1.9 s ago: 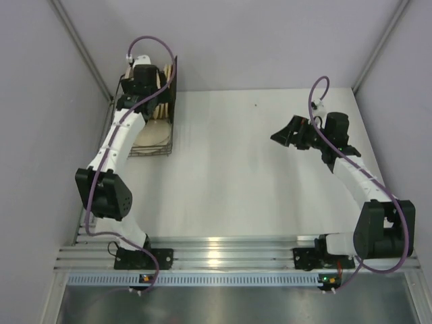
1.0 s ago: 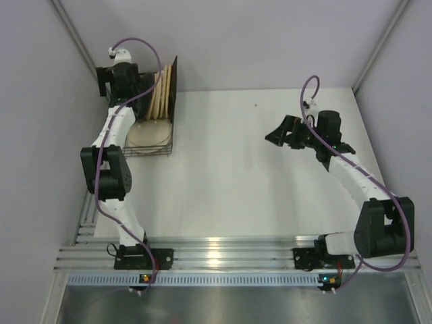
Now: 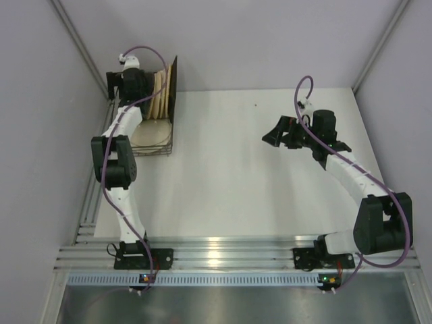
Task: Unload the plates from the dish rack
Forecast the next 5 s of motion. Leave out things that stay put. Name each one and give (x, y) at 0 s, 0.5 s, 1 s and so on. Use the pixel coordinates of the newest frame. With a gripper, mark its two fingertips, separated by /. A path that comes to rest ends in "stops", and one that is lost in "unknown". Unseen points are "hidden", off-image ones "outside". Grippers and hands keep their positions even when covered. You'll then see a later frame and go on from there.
cream and pink plate: hidden hidden hidden (135, 98) hidden (161, 91) (180, 93) (204, 107) (221, 121) (223, 126) (225, 132)
robot's left gripper: (109, 89)/(130, 87) (119, 87)/(121, 86) (122, 91)/(124, 91) (130, 103)/(133, 103) (131, 93)/(134, 92) (149, 89)/(152, 88) (164, 91)/(167, 90) (191, 112)/(192, 110) (199, 114)/(199, 112) (202, 119)/(203, 117) (207, 123)/(207, 117)
robot's right gripper: (263, 138)/(279, 139) (262, 139)/(279, 140) (263, 139)/(279, 139) (262, 139)/(278, 140) (260, 138)/(274, 138) (256, 134)/(268, 133) (255, 127)/(261, 128) (252, 134)/(250, 144) (241, 133)/(243, 136) (236, 130)/(236, 130) (238, 133)/(238, 134)

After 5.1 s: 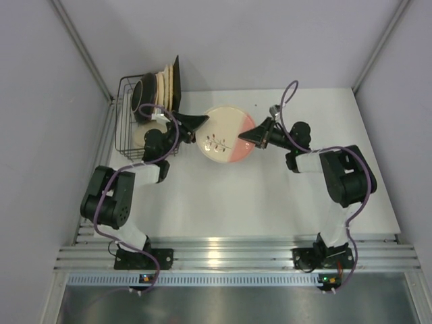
cream and pink plate: (226, 134) (270, 119) (299, 126) (310, 128) (311, 132) stops
robot's left gripper: (207, 124)/(208, 116) (181, 121)/(193, 110) (167, 125)/(184, 115) (163, 124)/(182, 115) (162, 124)/(181, 115) (157, 121)/(177, 112) (150, 111)/(171, 101) (140, 98)/(163, 91) (135, 94)/(156, 93) (125, 57)/(150, 59) (107, 72)/(132, 72)
robot's right gripper: (239, 134)/(239, 135) (282, 120)/(282, 121) (307, 132)/(308, 133) (317, 131)/(318, 134) (324, 132)/(326, 147) (322, 138)/(328, 157) (281, 116)/(304, 121) (255, 122)/(278, 119) (252, 124)/(274, 120) (249, 130)/(271, 125) (249, 130)/(271, 126)

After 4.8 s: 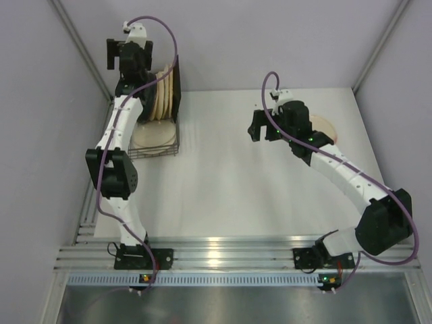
brown-rimmed cream plate: (145, 97) (145, 97) (145, 97) (145, 97) (145, 97) (145, 97) (144, 97) (140, 98) (139, 96) (138, 93) (142, 87)
robot's left gripper: (111, 55)/(136, 56) (87, 74)/(115, 72) (122, 83)/(146, 87) (131, 90)/(154, 96) (131, 97)/(153, 102) (129, 97)/(150, 102) (121, 101)/(141, 104) (125, 102)/(139, 102) (125, 105)/(129, 105) (129, 104)/(133, 104) (129, 94)/(133, 95)
robot's right gripper: (249, 130)/(271, 126) (249, 130)/(271, 126) (250, 133)/(272, 129) (251, 135)/(273, 130) (251, 135)/(273, 130) (251, 136)/(273, 132) stops

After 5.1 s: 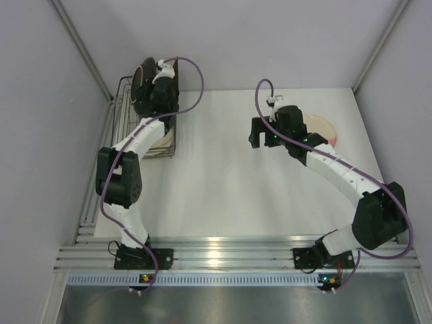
brown-rimmed cream plate: (144, 85) (162, 53) (206, 62) (233, 90) (245, 116) (246, 127) (245, 129) (261, 121) (306, 128) (308, 130) (311, 132)
robot's left gripper: (135, 92)/(139, 93) (148, 69)/(153, 69) (194, 75)/(198, 74) (221, 104)/(223, 102) (230, 125)/(232, 124) (232, 135)/(234, 134) (230, 134)/(237, 133) (208, 127)/(227, 124) (187, 124)/(208, 120) (178, 125)/(198, 120) (178, 125)/(198, 120)
robot's right gripper: (250, 139)/(272, 134) (247, 137)/(267, 132) (270, 125)/(279, 127) (272, 123)/(273, 126) (265, 129)/(268, 134) (263, 133)/(264, 135) (263, 135)/(263, 135) (279, 131)/(279, 131) (317, 142)/(317, 143) (317, 144)/(317, 145) (322, 139)/(324, 150)

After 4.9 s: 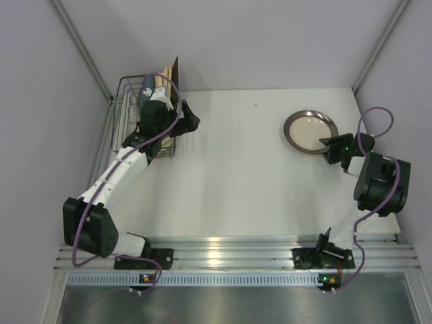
robot's left gripper: (178, 125)/(198, 120) (175, 125)/(196, 119) (146, 93)/(168, 87) (145, 100)/(166, 101) (133, 104)/(154, 107) (131, 108)/(152, 112) (129, 110)/(149, 114) (132, 105)/(146, 107) (137, 102)/(142, 103) (133, 101)/(133, 101) (135, 101)/(136, 101)
robot's right gripper: (321, 140)/(323, 150) (328, 140)/(333, 155) (296, 139)/(308, 150) (285, 143)/(298, 151) (284, 139)/(298, 147) (283, 140)/(297, 148) stops

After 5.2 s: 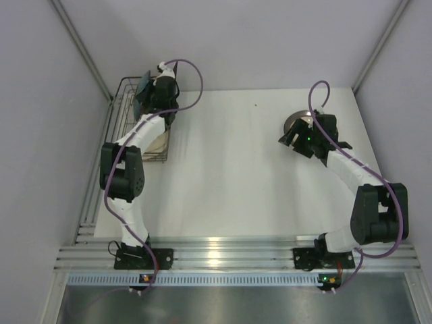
teal plate: (142, 96) (158, 73) (182, 64) (225, 112) (238, 122) (238, 129) (241, 128) (266, 124) (303, 124) (308, 128) (311, 129)
robot's left gripper: (137, 96)/(139, 97) (141, 84)/(143, 84) (159, 65)/(160, 65) (207, 122)/(208, 122) (217, 124)/(218, 124) (218, 131)/(218, 131) (215, 131)/(226, 129) (198, 129)/(216, 125) (190, 128)/(209, 124) stops
robot's right gripper: (280, 141)/(293, 148) (275, 137)/(287, 144) (261, 137)/(267, 139) (259, 139)/(262, 139) (251, 147)/(255, 146) (251, 149)/(251, 149) (251, 146)/(251, 146) (277, 143)/(277, 143) (301, 145)/(301, 145) (308, 145)/(308, 146) (308, 135)/(308, 148)

